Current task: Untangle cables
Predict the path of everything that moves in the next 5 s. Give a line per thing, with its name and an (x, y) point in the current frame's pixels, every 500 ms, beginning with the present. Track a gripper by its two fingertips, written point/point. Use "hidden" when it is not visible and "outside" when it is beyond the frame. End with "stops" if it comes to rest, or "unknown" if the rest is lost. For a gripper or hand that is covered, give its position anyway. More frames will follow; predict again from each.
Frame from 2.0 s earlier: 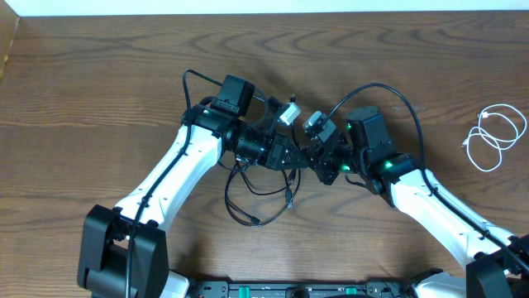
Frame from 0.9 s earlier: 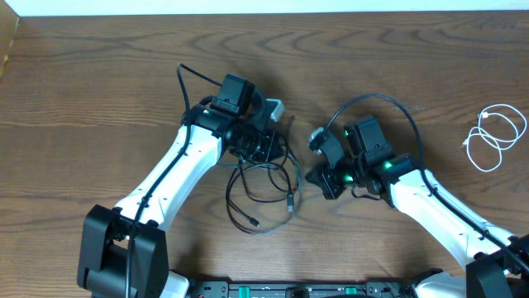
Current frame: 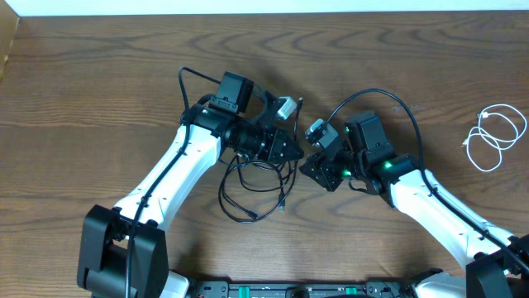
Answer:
long black cable: (260, 178) (262, 177) (262, 177) (260, 178) (260, 179) (267, 175) (275, 173) (283, 170) (283, 167) (283, 164) (330, 118)
coiled black cable: (256, 184) (257, 183) (257, 183) (258, 183) (258, 184) (263, 180) (271, 174) (279, 167) (279, 167) (279, 167) (289, 150)
robot's left gripper: (301, 154)/(302, 155) (306, 155)/(307, 155) (304, 154)/(305, 154) (287, 148)/(288, 148) (301, 153)/(301, 154) (311, 154)/(312, 155) (283, 143)/(284, 143) (264, 136)/(266, 136) (292, 126)/(293, 126) (293, 122)/(294, 123) (272, 125)/(285, 131)
robot's right gripper: (300, 169)/(306, 162) (296, 159)/(302, 151) (299, 159)/(299, 159) (317, 186)/(317, 186) (296, 164)/(304, 156) (297, 154)/(297, 154) (312, 195)/(312, 195) (342, 196)/(349, 195) (304, 155)/(321, 148) (303, 133)/(314, 127) (325, 146)/(325, 146)

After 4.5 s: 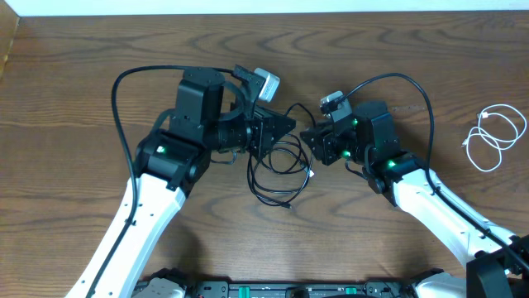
long black cable: (283, 164) (330, 118) (376, 72) (416, 66) (459, 111) (474, 144) stops
coiled black cable: (279, 167) (289, 150) (299, 133) (304, 124) (304, 123) (304, 123) (304, 123) (304, 123) (304, 123) (300, 122) (298, 122)
robot's left gripper: (293, 122)/(294, 123) (272, 125)/(285, 131) (260, 138)/(275, 141) (261, 145)/(274, 147) (260, 147)/(274, 149) (260, 147)/(274, 149) (240, 141)/(257, 143) (234, 139)/(251, 140) stops
robot's right gripper: (303, 133)/(314, 127) (325, 146)/(325, 146) (382, 37)/(382, 37) outside outside outside (399, 83)/(419, 88) (320, 129)/(333, 127) (319, 131)/(334, 132) (309, 131)/(322, 133) (310, 145)/(310, 145)

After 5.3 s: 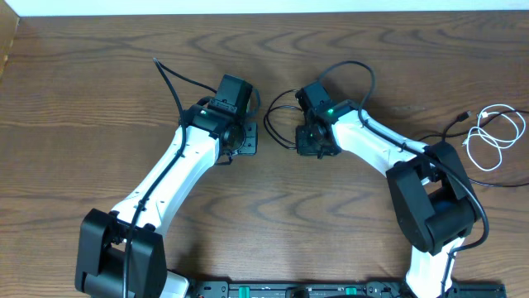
coiled black cable: (298, 122) (298, 122) (300, 127) (304, 140) (306, 144) (306, 144) (306, 144) (306, 144) (298, 136) (326, 123) (426, 113)
robot's left gripper: (233, 141)/(251, 142) (217, 141)/(235, 139) (198, 144)/(215, 139) (203, 144)/(220, 138) stops
robot's right gripper: (306, 148)/(311, 148) (286, 131)/(297, 127) (284, 146)/(285, 146) (283, 150)/(283, 150) (295, 123)/(301, 121) (325, 147)/(334, 148) (328, 154)/(342, 157) (330, 158)/(338, 160) (321, 149)/(321, 149) (357, 75)/(357, 75) outside

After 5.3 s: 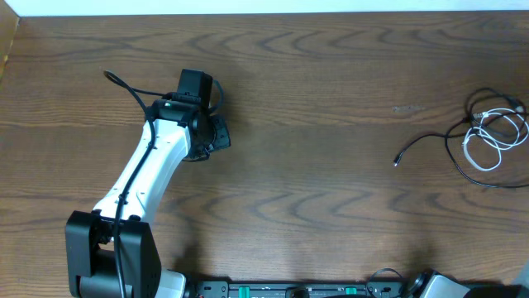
coiled black cable: (498, 114) (498, 128) (498, 121) stops
robot's left gripper: (207, 145)/(224, 140) (208, 137)/(226, 131) (196, 148)/(233, 147) (188, 163)/(226, 160) (169, 175)/(211, 173) (163, 177)/(207, 176) stops
robot's right gripper: outside (471, 95)/(492, 112) (366, 118)/(405, 117) (370, 140)/(411, 140) (388, 161)/(433, 159) (388, 170)/(433, 170) (388, 170)/(433, 170) (388, 170)/(433, 170) (399, 163)/(447, 163) (406, 155)/(457, 154) (402, 157)/(452, 156)

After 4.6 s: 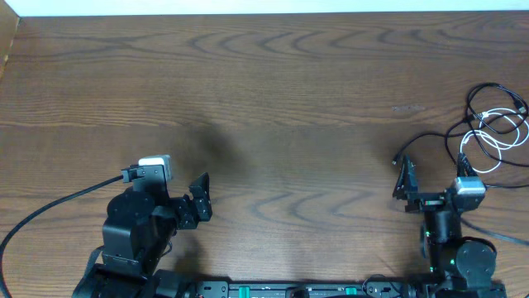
robot's left gripper: (163, 177)/(207, 176) (163, 177)/(207, 176) (163, 177)/(207, 176) (163, 177)/(207, 176) (163, 177)/(207, 176) (157, 175)/(199, 172) (152, 171)/(192, 167) (148, 160)/(192, 160) (155, 168)/(197, 169) stops
robot's right gripper: (406, 156)/(456, 155) (398, 159)/(448, 157) (382, 171)/(429, 163) stops

